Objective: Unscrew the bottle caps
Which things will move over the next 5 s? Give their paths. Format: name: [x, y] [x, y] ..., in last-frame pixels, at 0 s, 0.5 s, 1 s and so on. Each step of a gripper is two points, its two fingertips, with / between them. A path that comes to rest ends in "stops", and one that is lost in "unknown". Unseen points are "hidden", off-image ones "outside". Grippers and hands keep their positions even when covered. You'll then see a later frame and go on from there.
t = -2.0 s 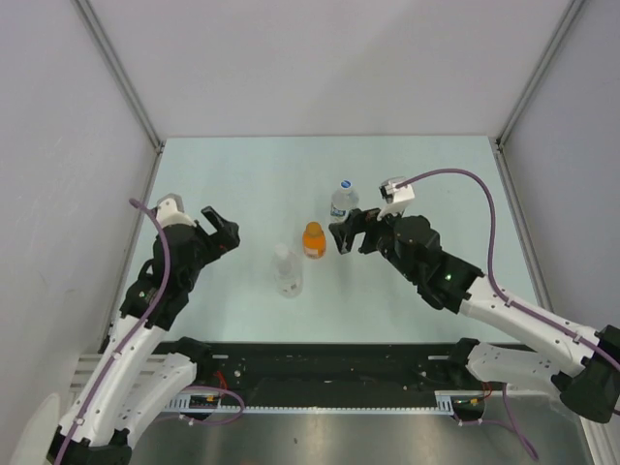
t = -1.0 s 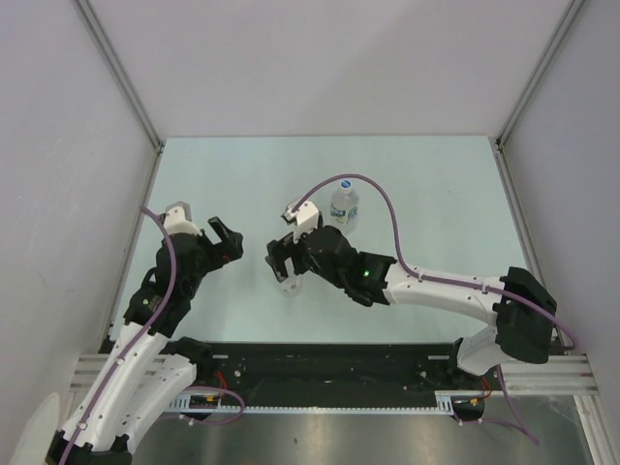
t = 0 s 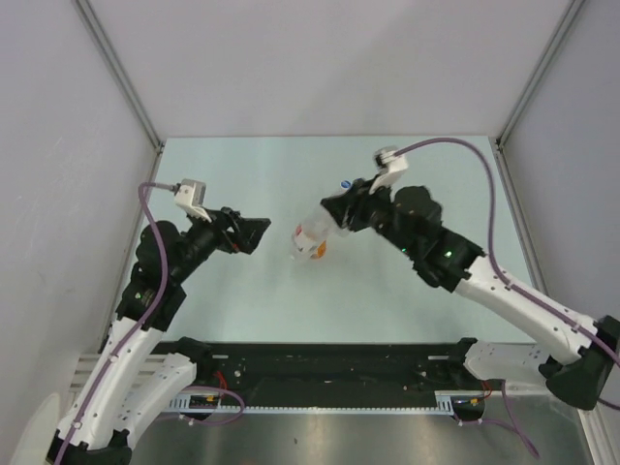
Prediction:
clear bottle with red label: [315, 232] [327, 233] [323, 243] [320, 247] [317, 243] [310, 229] [303, 224] [309, 229] [314, 230] [317, 230] [319, 238]
white bottle cap: hidden hidden hidden hidden hidden [333, 187] [319, 182] [330, 186] hidden hidden hidden
robot's left gripper: [241, 213]/[269, 219] [306, 223]/[316, 251] [325, 232]/[331, 262] [334, 249]/[336, 264] [329, 242]/[332, 257] [318, 236]/[326, 251] [304, 225]/[318, 238] [310, 227]/[325, 240] [313, 230]/[328, 243] [316, 232]/[330, 246] [320, 238]/[333, 253]
robot's right gripper: [324, 201]/[334, 198] [350, 195]/[355, 194] [343, 205]/[347, 203] [339, 206]/[343, 203] [355, 196]/[377, 188] [390, 188]/[432, 192] [384, 181]/[408, 186] [330, 191]/[351, 192] [330, 188]/[347, 189] [332, 188]/[341, 188] [334, 193]/[342, 191]

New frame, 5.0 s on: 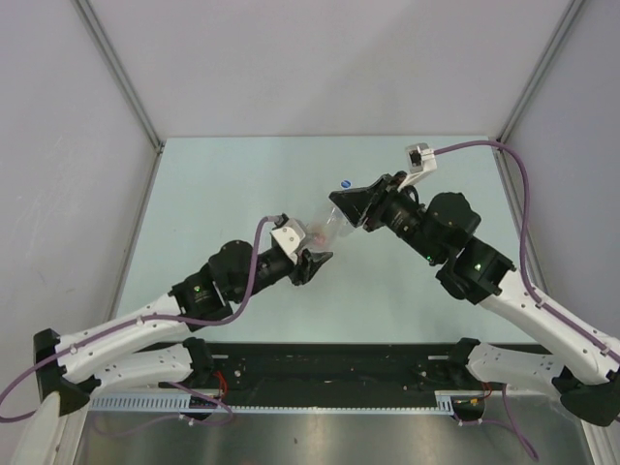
clear bottle with red label: [319, 237] [325, 256] [327, 288] [325, 300] [328, 293] [331, 280] [324, 242] [324, 224] stops
white bottle cap: hidden [354, 210] [364, 252] [366, 271] [368, 263] [368, 248] [346, 200] [342, 183] hidden hidden hidden
robot's left gripper: [320, 238]/[333, 253] [339, 258]/[340, 278] [343, 300]/[329, 316] [336, 318]/[319, 331] [340, 307]/[328, 322] [346, 288]/[337, 306] [330, 234]/[334, 254] [318, 216]/[331, 230] [326, 225]/[339, 239] stops
robot's right gripper: [334, 193]/[342, 191] [344, 214]/[347, 203] [356, 264]/[352, 246] [361, 288]/[354, 269] [357, 276]/[352, 257] [354, 279]/[346, 247] [354, 242]/[365, 215] [368, 190]/[391, 180] [347, 184]/[370, 179] [342, 183]/[361, 180] [348, 183]/[353, 182]

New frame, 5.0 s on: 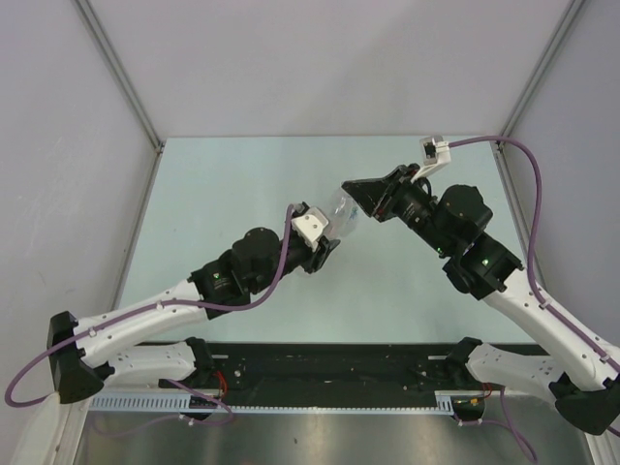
clear bottle with red label: [328, 223] [327, 232] [326, 273] [323, 293] [318, 288] [311, 268] [304, 234] [296, 236] [298, 239] [298, 237] [311, 238]
white bottle cap: hidden hidden [360, 231] [366, 255] [375, 252] [398, 202] hidden hidden hidden [411, 224] [411, 224]
robot's left gripper: [326, 227]/[339, 241] [330, 235]/[341, 250] [340, 281]/[337, 299] [337, 307]/[326, 323] [334, 295]/[324, 312] [327, 268]/[324, 287] [313, 236]/[321, 250] [304, 236]/[313, 250] [306, 241]/[315, 254] [304, 239]/[314, 252] [313, 239]/[323, 250]
robot's right gripper: [348, 183]/[353, 182] [347, 189]/[354, 186] [355, 231]/[355, 220] [365, 261]/[361, 247] [373, 257]/[371, 243] [403, 177]/[411, 170] [424, 206]/[433, 209] [419, 228]/[427, 231] [411, 219]/[418, 223] [405, 216]/[424, 225] [397, 155]/[415, 158]

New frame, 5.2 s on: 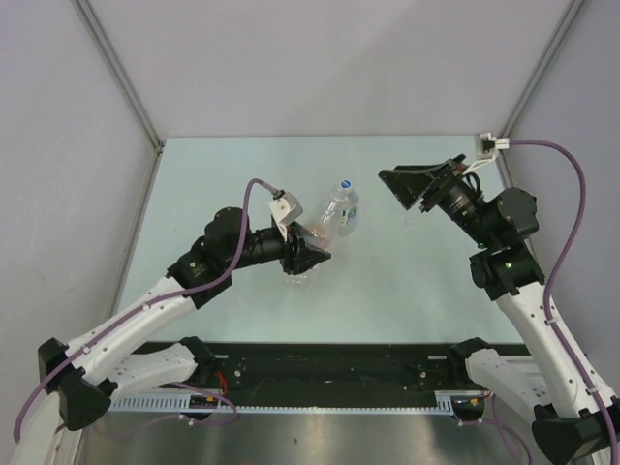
clear bottle with red label: [317, 238] [330, 259] [332, 259] [330, 258] [332, 255] [383, 207] [427, 172] [434, 177] [428, 180] stops
robot's left gripper: [323, 241]/[330, 254] [342, 263]/[342, 278] [343, 263]/[343, 279] [343, 263]/[343, 279] [332, 242]/[340, 277] [265, 210]/[290, 245] [268, 213]/[299, 234] [268, 223]/[300, 241] [266, 227]/[298, 245] stops
robot's right gripper: [382, 171]/[396, 166] [362, 217]/[371, 202] [354, 229]/[362, 215] [356, 223]/[358, 218] [358, 219]/[362, 214] [412, 167]/[422, 166] [447, 147]/[458, 151] [443, 151]/[453, 154] [434, 155]/[444, 157] [434, 156]/[443, 159] [427, 160]/[444, 166]

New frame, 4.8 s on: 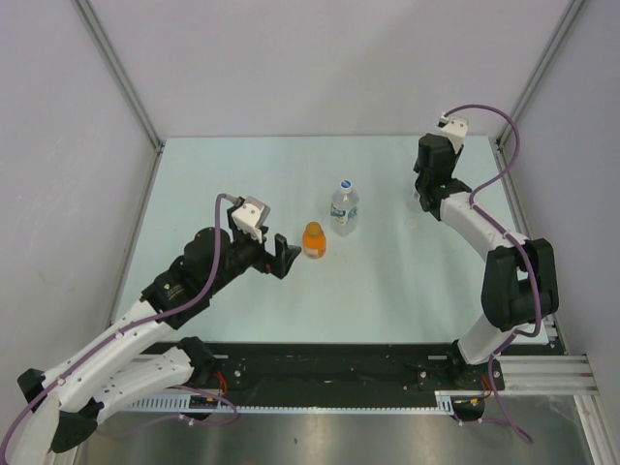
robot's right gripper: [430, 157]/[444, 162] [425, 160]/[444, 166] [425, 160]/[444, 166] [423, 159]/[443, 165] [403, 177]/[423, 182] [341, 194]/[374, 191] [332, 182]/[362, 180] [335, 190]/[354, 188] [342, 189]/[352, 188] [338, 192]/[362, 189] [339, 189]/[360, 187]

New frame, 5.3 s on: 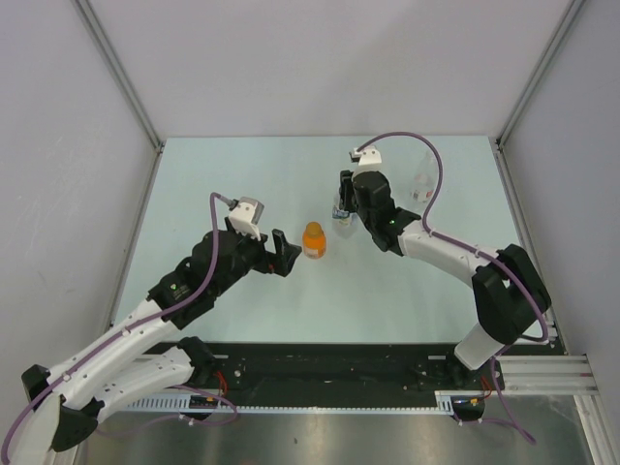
water bottle with blue cap and label: [345, 209] [345, 204] [345, 206] [338, 239] [327, 253] [322, 253] [320, 255] [326, 254] [326, 250] [321, 243] [321, 241]
robot's left gripper: [268, 237]/[300, 247] [268, 235]/[300, 246] [296, 214]/[319, 239] [314, 218]/[323, 248] [328, 235]/[331, 265] [332, 241]/[334, 272] [334, 249]/[336, 268] [333, 251]/[339, 270] [322, 235]/[339, 254] [316, 231]/[335, 249] [315, 231]/[335, 248]
robot's right gripper: [341, 190]/[354, 188] [346, 186]/[358, 185] [366, 174]/[375, 173] [361, 209]/[365, 206] [346, 218]/[350, 213] [339, 219]/[343, 214] [335, 222]/[339, 217] [351, 210]/[367, 200] [353, 205]/[372, 203] [343, 209]/[359, 208] [338, 210]/[350, 209]

